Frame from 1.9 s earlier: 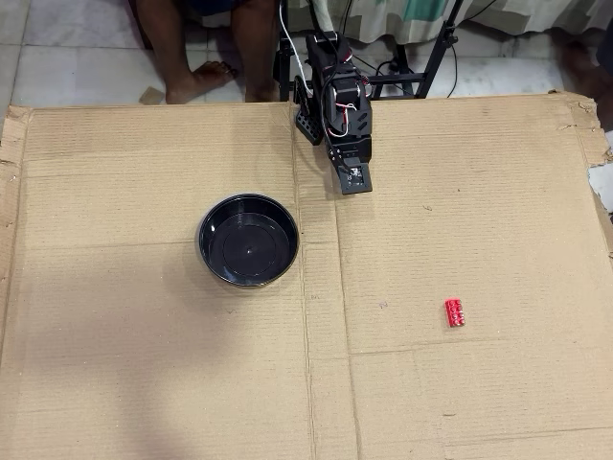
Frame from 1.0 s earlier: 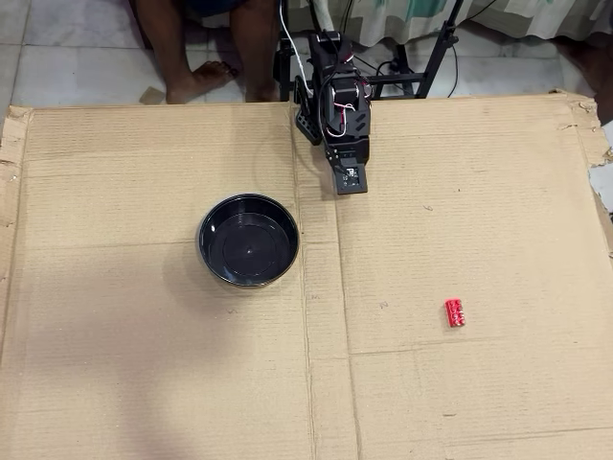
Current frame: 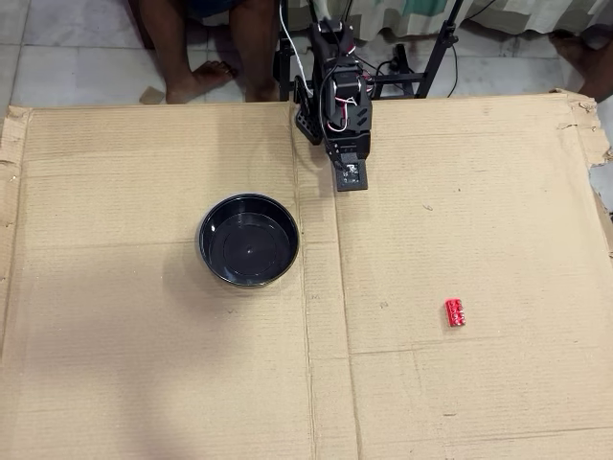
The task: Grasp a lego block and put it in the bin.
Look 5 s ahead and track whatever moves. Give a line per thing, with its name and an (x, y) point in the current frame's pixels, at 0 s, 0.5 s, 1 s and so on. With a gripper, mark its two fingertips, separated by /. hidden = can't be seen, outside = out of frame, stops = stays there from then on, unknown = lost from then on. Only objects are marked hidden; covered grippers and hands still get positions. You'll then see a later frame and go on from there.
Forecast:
gripper: (347, 182)/(347, 182) (352, 185)/(352, 185) (367, 212)/(366, 212) (389, 226)/(367, 232) (419, 248)/(398, 256) (444, 277)/(420, 287) (464, 279)/(426, 299) (478, 295)/(441, 316) (473, 303)/(435, 322) (472, 309)/(441, 325) (472, 311)/(463, 316)

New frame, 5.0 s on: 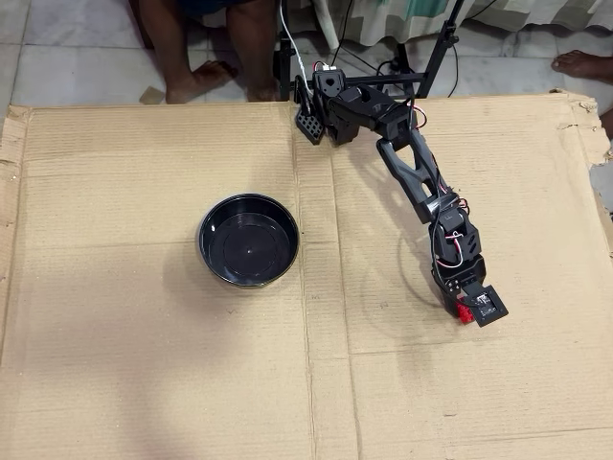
red lego block: (465, 310) (462, 312) (440, 303) (412, 292) (357, 273) (303, 253) (266, 240) (257, 238) (272, 250) (288, 249) (322, 238)
black round bin: (248, 240) (248, 240) (248, 240) (248, 240) (248, 240) (248, 240) (248, 240) (248, 240) (248, 240) (261, 234) (292, 220)
gripper: (472, 311)/(463, 316) (467, 314)/(458, 319) (454, 312)/(444, 315) (417, 295)/(406, 297) (356, 278)/(344, 277) (303, 259)/(292, 256) (265, 246)/(255, 241) (258, 241)/(249, 236) (267, 242)/(244, 229) (309, 232)/(284, 223) (349, 220)/(328, 214)

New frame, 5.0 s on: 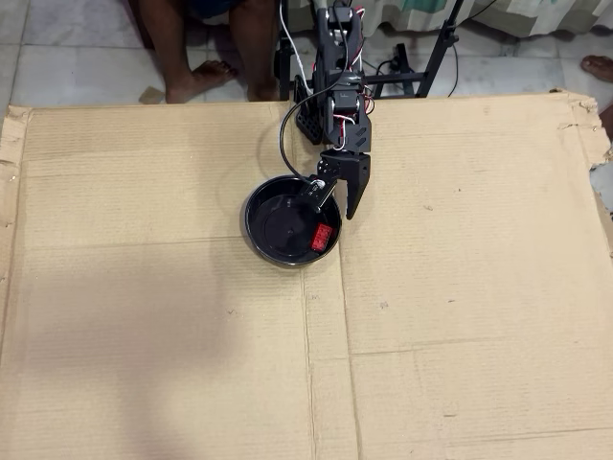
red lego block: (322, 238) (318, 220) stops
black round bin: (292, 220) (296, 195) stops
gripper: (349, 220)/(328, 214) (351, 217)/(331, 212) (351, 213)/(332, 207) (353, 206)/(330, 203) (354, 204)/(330, 200) (354, 203)/(330, 200) (357, 208)/(333, 206) (373, 209)/(347, 213) (383, 209)/(358, 215) (378, 210)/(366, 213) (355, 206)/(352, 215)

